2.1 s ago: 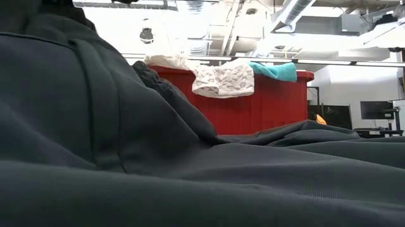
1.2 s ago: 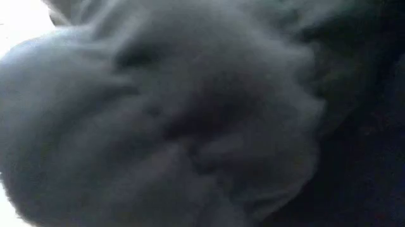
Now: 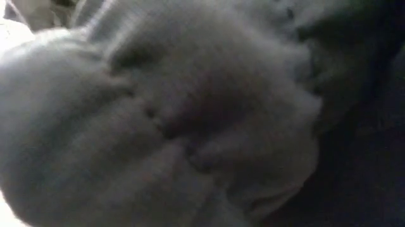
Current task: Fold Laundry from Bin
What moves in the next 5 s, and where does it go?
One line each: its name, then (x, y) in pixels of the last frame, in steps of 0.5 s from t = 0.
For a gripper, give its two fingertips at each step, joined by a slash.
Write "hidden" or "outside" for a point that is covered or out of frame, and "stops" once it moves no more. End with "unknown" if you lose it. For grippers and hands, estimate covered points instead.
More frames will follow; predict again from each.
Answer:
dark gray shorts: (202, 117) (197, 120) (184, 132) (174, 147) (174, 158) (174, 158) (175, 157) (179, 157) (174, 158) stops
robot's left gripper: (151, 137)/(125, 151) (140, 165)/(137, 167) (81, 99)/(81, 99) (52, 72)/(46, 71) outside outside outside outside outside outside outside

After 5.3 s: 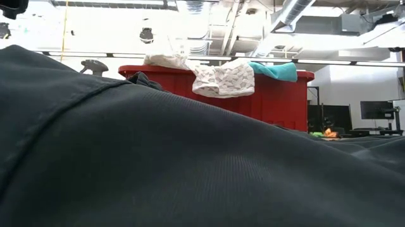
dark gray shorts: (174, 158) (174, 158) (174, 158) (174, 158) (173, 156) (179, 146) (189, 131) (200, 116) (202, 113) stops
robot's left gripper: outside outside outside outside/(33, 15) outside/(18, 62) (70, 102)/(81, 84) outside outside outside outside outside

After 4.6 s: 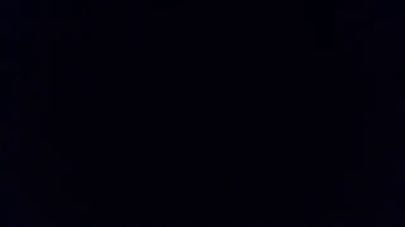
dark gray shorts: (202, 113) (203, 113) (209, 104) (193, 91) (170, 71) (199, 91) (202, 151) (174, 151) (184, 154) stops
robot's left gripper: outside outside outside outside outside outside outside outside outside outside (40, 84)/(35, 59)
robot's right gripper: outside outside (363, 24)/(363, 25) (276, 11)/(276, 11) outside outside outside outside/(389, 21) (253, 31)/(271, 47) (231, 105)/(252, 108) (261, 149)/(281, 146)

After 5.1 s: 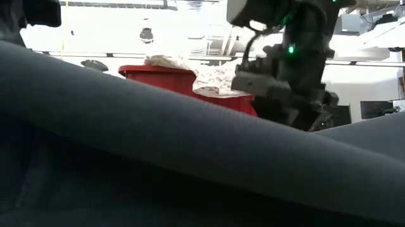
dark gray shorts: (184, 154) (196, 136) (202, 120) (202, 120) (200, 131) (200, 132) (200, 132) (200, 132) (200, 132) (198, 134) (196, 137)
robot's left gripper: (38, 94)/(31, 71) (67, 104)/(66, 87) (91, 86)/(107, 70) (120, 103)/(137, 91) (127, 105)/(127, 105) (125, 110)/(131, 106) (99, 75)/(109, 65) (122, 70)/(131, 57) (111, 80)/(120, 67) (97, 58)/(99, 43) (100, 90)/(106, 75)
robot's right gripper: (270, 159)/(290, 155) (347, 166)/(373, 154) (397, 174)/outside (391, 173)/outside (393, 174)/outside (394, 175)/outside (398, 176)/outside (393, 175)/outside (388, 173)/outside (375, 173)/outside (365, 172)/(398, 163)

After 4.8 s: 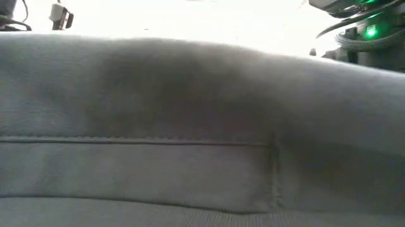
dark gray shorts: (196, 137) (196, 137) (196, 137) (195, 140) (188, 151) (187, 151) (187, 154) (187, 157) (187, 158) (187, 157) (187, 153)
robot's left gripper: (98, 78)/(102, 63) (112, 97)/(119, 82) (129, 112)/(137, 99) (130, 107)/(130, 106) (92, 141)/(92, 141) (95, 131)/(96, 130) (81, 129)/(82, 128) (68, 125)/(69, 124) (67, 127)/(78, 118) (69, 102)/(82, 88) (113, 106)/(120, 84)
robot's right gripper: (366, 172)/(399, 163) (366, 173)/(398, 163) (366, 173)/(398, 163) (366, 173)/(397, 163) (345, 95)/(376, 100) (294, 93)/(318, 99) (285, 168)/(306, 165) (297, 175)/(319, 172) (299, 177)/(322, 174) (303, 178)/(326, 176) (304, 169)/(327, 168)

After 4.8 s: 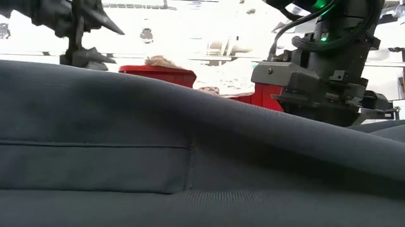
dark gray shorts: (187, 156) (188, 149) (192, 139) (201, 119) (202, 117) (202, 117) (202, 117) (202, 117) (202, 116) stops
robot's left gripper: (120, 62)/(125, 36) (104, 136)/(110, 115) (88, 171)/(91, 156) (82, 171)/(85, 153) (81, 173)/(84, 156) (81, 173)/(84, 156) (81, 173)/(85, 156) (81, 173)/(85, 155) (89, 164)/(95, 141) (139, 93)/(148, 58) (146, 105)/(149, 97)
robot's right gripper: (307, 177)/(329, 175) (280, 74)/(298, 82) (271, 96)/(283, 98) (255, 124)/(268, 127) (259, 142)/(271, 143) (258, 142)/(259, 142) (244, 124)/(245, 124) (252, 114)/(259, 114) (276, 77)/(284, 82) (263, 104)/(273, 115) (282, 129)/(290, 136)

